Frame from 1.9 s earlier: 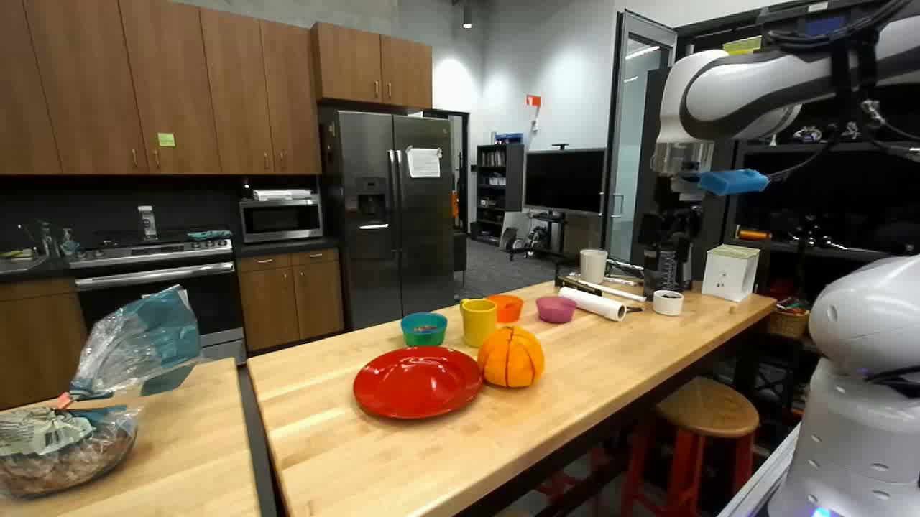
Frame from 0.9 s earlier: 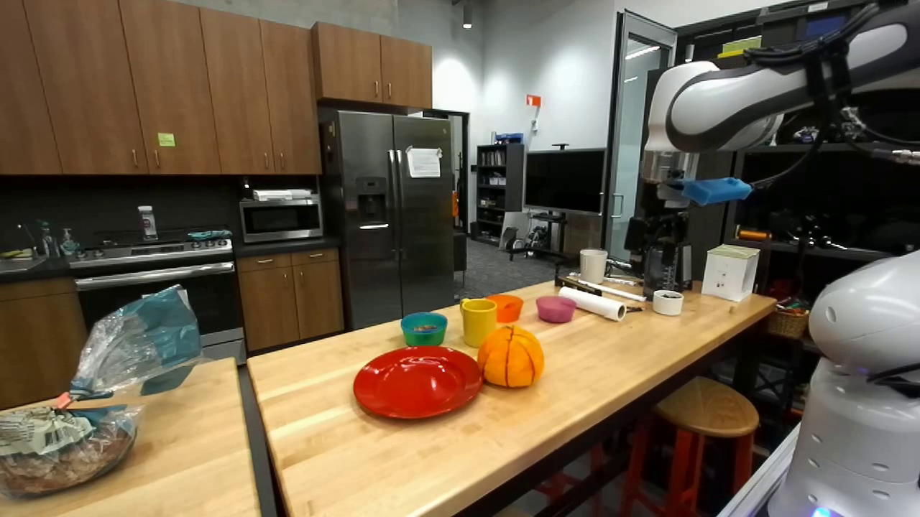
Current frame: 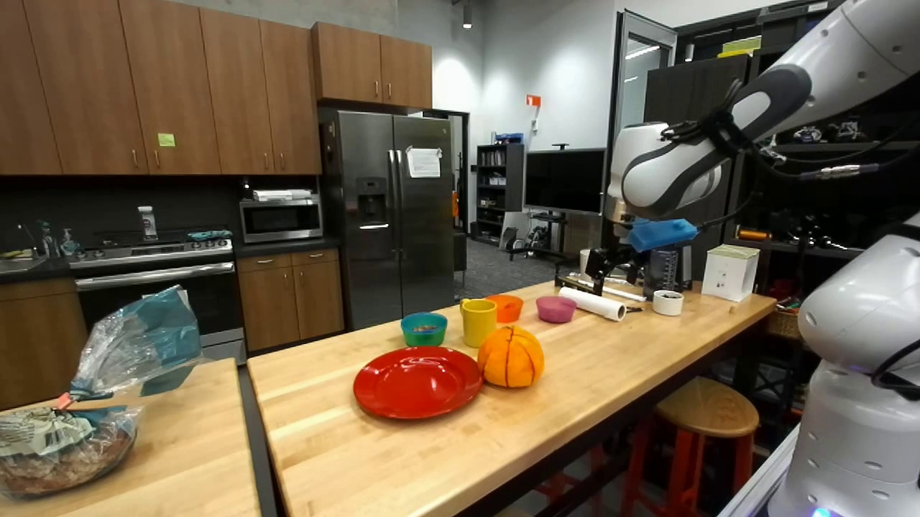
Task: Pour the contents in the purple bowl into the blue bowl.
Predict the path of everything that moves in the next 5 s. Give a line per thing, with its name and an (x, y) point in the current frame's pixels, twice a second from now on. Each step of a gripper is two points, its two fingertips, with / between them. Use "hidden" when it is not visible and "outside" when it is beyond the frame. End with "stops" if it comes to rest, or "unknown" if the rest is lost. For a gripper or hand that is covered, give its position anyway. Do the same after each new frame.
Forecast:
gripper: (628, 286)/(597, 294) (616, 287)/(585, 294) (606, 289)/(574, 295) (599, 291)/(568, 294) (594, 296)/(564, 297) (591, 304)/(561, 303) (584, 307)/(566, 307) (576, 307)/(575, 307) (575, 307)/(575, 307) (581, 307)/(566, 306) (581, 306)/(565, 306)

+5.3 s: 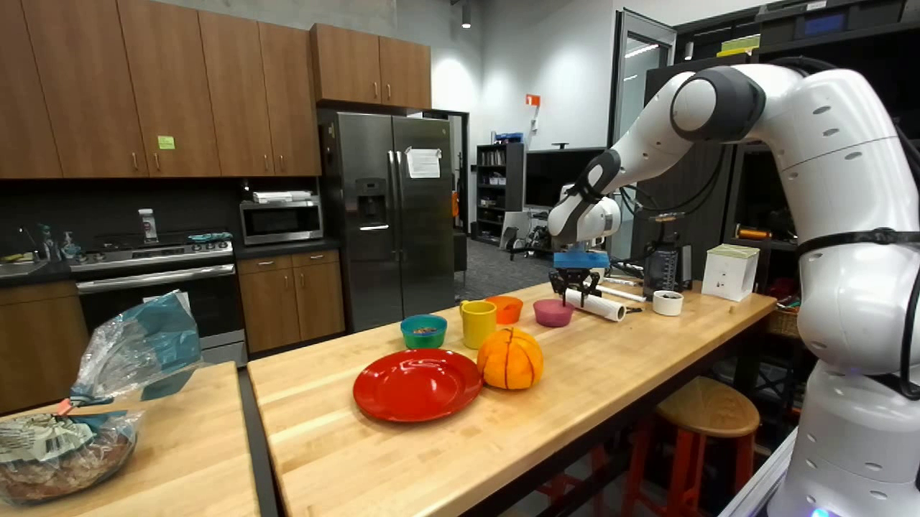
purple bowl: (553, 313) (553, 313) (553, 313) (549, 309) (548, 306) (544, 298) (531, 287) (510, 282) (491, 282) (471, 284) (451, 288)
gripper: (582, 306)/(565, 306) (587, 309)/(558, 307) (578, 313)/(561, 312) (570, 311)/(567, 311) (569, 305)/(567, 305) (565, 298)/(564, 298) (554, 285)/(553, 285) (532, 281)/(531, 280) (511, 279)/(510, 279) (493, 280)/(492, 281) (473, 282)/(472, 282)

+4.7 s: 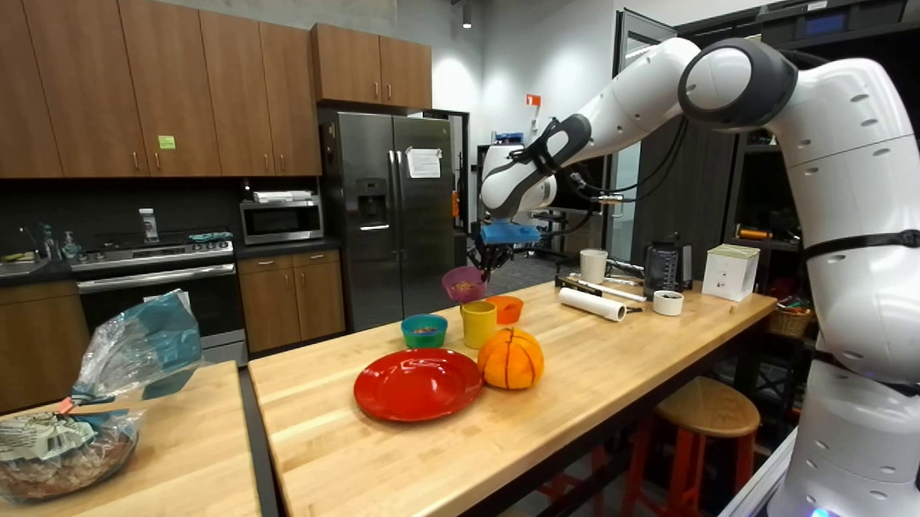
purple bowl: (464, 284) (444, 290) (430, 300) (423, 296) (424, 292) (427, 294) (430, 296) (431, 298) (434, 299) stops
brown snack pieces: (463, 289) (445, 293) (429, 304) (422, 300) (424, 298) (428, 301) (430, 305) (433, 308) (438, 309) (440, 300) (443, 302)
gripper: (486, 281)/(484, 281) (466, 285)/(465, 285) (450, 296)/(449, 296) (442, 292)/(440, 292) (445, 289)/(443, 289) (446, 292)/(445, 292) (450, 290)/(449, 290) (449, 294)/(448, 294) (451, 290)/(450, 291) (456, 282)/(455, 282) (458, 281)/(457, 282)

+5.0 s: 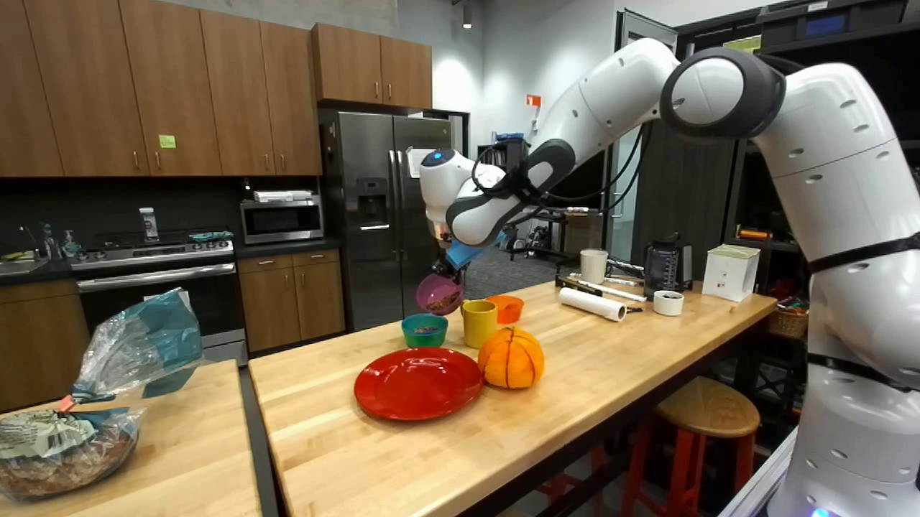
gripper: (458, 281)/(457, 282) (455, 280)/(454, 280) (457, 281)/(456, 281) (451, 275)/(450, 276) (449, 272)/(449, 273) (448, 268)/(447, 269) (448, 264)/(447, 265) (450, 260)/(449, 261) (450, 255)/(449, 256) stops

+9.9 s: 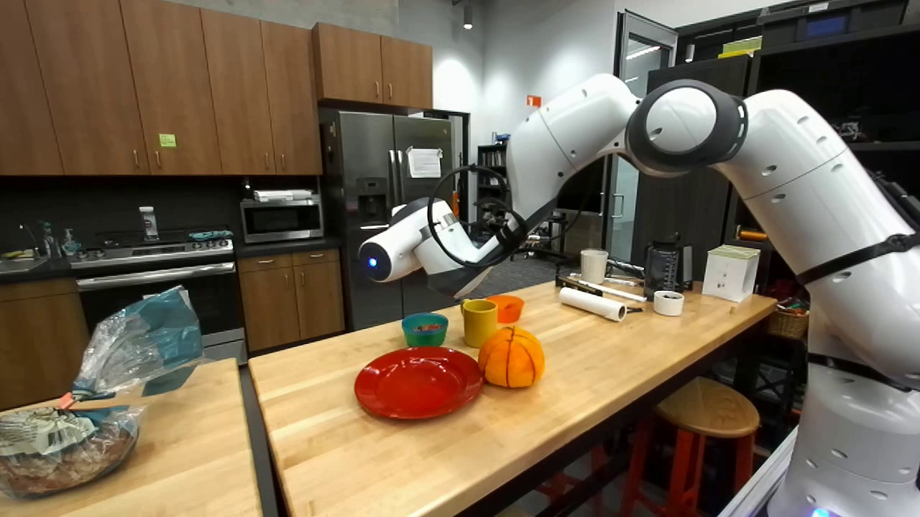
purple bowl: (447, 277) (446, 277) (438, 280) (430, 282) (427, 280) (437, 264) (458, 248) (484, 240) (507, 239) (524, 243) (542, 247)
gripper: (448, 233)/(448, 234) (444, 230)/(443, 231) (445, 245)/(444, 246) (440, 257)/(440, 258) (443, 265)/(442, 266) (454, 248)/(453, 249) (477, 240)/(476, 240) (505, 236)/(504, 236) (528, 238)/(526, 238) (549, 242)/(548, 242) (566, 246)/(565, 246)

